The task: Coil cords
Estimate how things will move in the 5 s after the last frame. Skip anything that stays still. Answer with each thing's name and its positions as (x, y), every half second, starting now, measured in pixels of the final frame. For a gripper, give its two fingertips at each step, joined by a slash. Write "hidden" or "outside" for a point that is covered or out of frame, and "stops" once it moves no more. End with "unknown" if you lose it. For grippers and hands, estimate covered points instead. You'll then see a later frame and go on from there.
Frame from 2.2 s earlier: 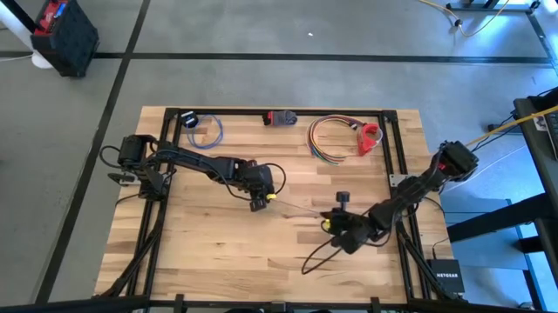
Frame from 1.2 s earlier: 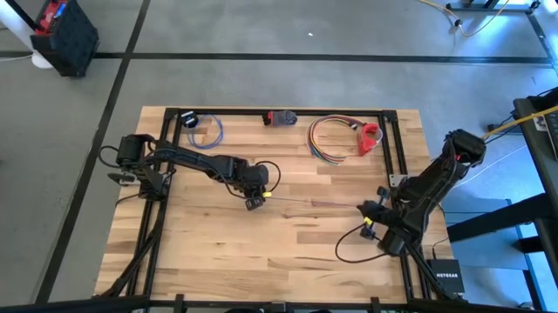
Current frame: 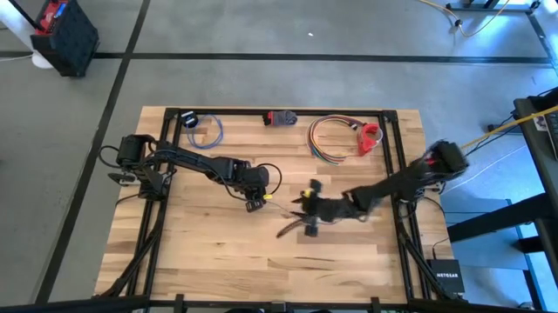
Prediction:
round black cord reel: (255, 195) (257, 195) (257, 195) (257, 195) (257, 195) (257, 195) (259, 194) (261, 191) (262, 183) stops
robot's left gripper: (258, 191)/(258, 191) (260, 191)/(260, 191) (261, 190)/(261, 191) (261, 190)/(261, 191) (261, 190)/(261, 191) (261, 191)/(261, 191) (261, 191)/(261, 191) (264, 190)/(264, 190) (258, 182)/(258, 182) (252, 177)/(253, 177) (261, 181)/(261, 181)
robot's right gripper: (292, 212)/(293, 202) (275, 207)/(277, 199) (272, 212)/(274, 204) (273, 210)/(274, 204) (276, 212)/(277, 209) (276, 209)/(277, 204) (281, 207)/(281, 207) (301, 212)/(301, 212) (312, 219)/(312, 218) (319, 224)/(319, 224) (318, 222)/(317, 222)

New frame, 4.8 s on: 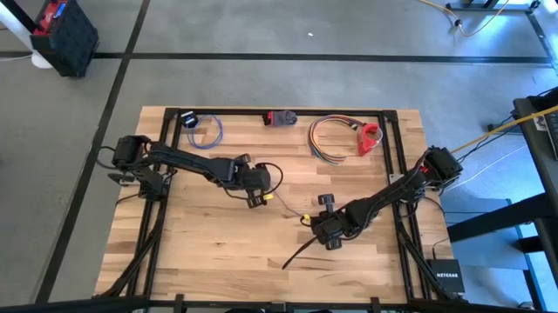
thin grey cord: (323, 217) (321, 215) (321, 215) (321, 215) (321, 215) (320, 215) (319, 215) (313, 212) stops
round black cord reel: (261, 183) (260, 178) (260, 176) (261, 175) (261, 174) (262, 180) (262, 188) (264, 171) (267, 164) stops
robot's left gripper: (259, 180)/(259, 180) (252, 174)/(252, 174) (256, 174)/(256, 174) (261, 172)/(261, 173) (261, 170)/(262, 176) (261, 174)/(261, 174) (262, 187)/(262, 187) (259, 169)/(260, 170) (251, 157)/(253, 162) (274, 154)/(275, 160) (273, 157)/(273, 160)

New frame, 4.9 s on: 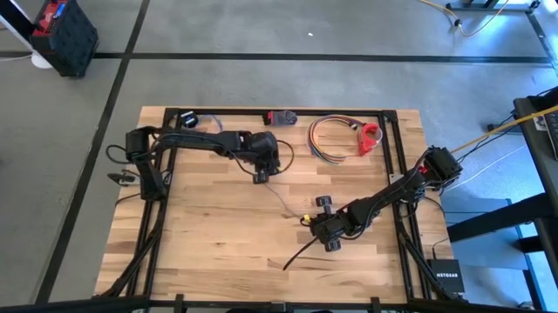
thin grey cord: (313, 211) (313, 211) (313, 211) (318, 214) (322, 216) (327, 219) (344, 217) stops
robot's left gripper: (270, 159)/(270, 162) (271, 161)/(271, 164) (270, 159)/(270, 162) (274, 161)/(274, 161) (271, 163)/(271, 164) (263, 160)/(263, 160) stops
robot's right gripper: (315, 225)/(315, 225) (315, 225)/(315, 225) (316, 226)/(316, 225) (316, 226)/(316, 225) (316, 226)/(316, 225) (333, 230)/(333, 230) (368, 230)/(368, 229) (343, 221)/(346, 213) (294, 191)/(297, 182) (273, 180)/(275, 172) (269, 175)/(271, 167)

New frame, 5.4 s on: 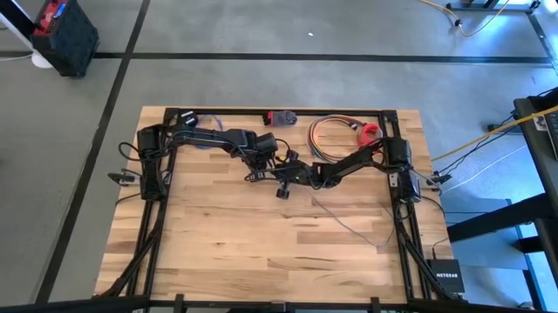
thin grey cord: (340, 219) (345, 225) stops
robot's right gripper: (271, 173)/(271, 172) (286, 193)/(286, 193) (319, 210)/(319, 210) (356, 210)/(356, 210) (357, 216)/(359, 211) (313, 199)/(317, 190) (280, 185)/(283, 177) (268, 176)/(272, 169) (271, 179)/(271, 179) (287, 202)/(287, 202) (315, 214)/(315, 214)

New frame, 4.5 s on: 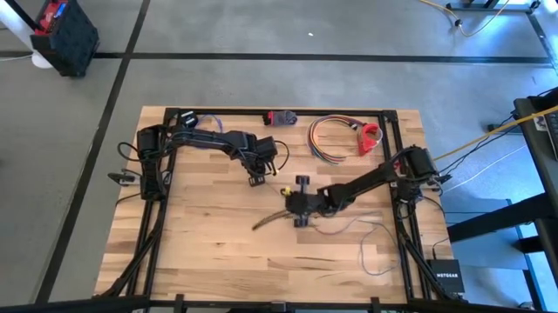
robot's right gripper: (287, 202)/(287, 202) (315, 214)/(315, 214) (345, 213)/(345, 213) (339, 214)/(340, 210) (319, 206)/(321, 197) (300, 199)/(302, 190) (291, 188)/(293, 180) (271, 177)/(274, 169) (263, 175)/(266, 168) (266, 173)/(266, 173) (275, 192)/(275, 191)

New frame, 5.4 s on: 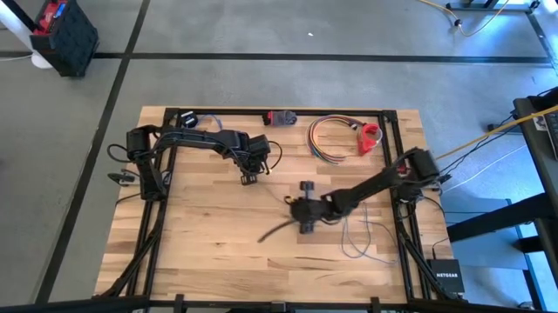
robot's right gripper: (293, 207)/(293, 207) (338, 205)/(338, 205) (343, 200)/(344, 195) (303, 193)/(306, 182) (279, 189)/(282, 179) (280, 185)/(280, 184) (308, 200)/(308, 200) (357, 199)/(357, 198) (364, 207)/(365, 204) (342, 200)/(345, 189) (311, 182)/(315, 172)

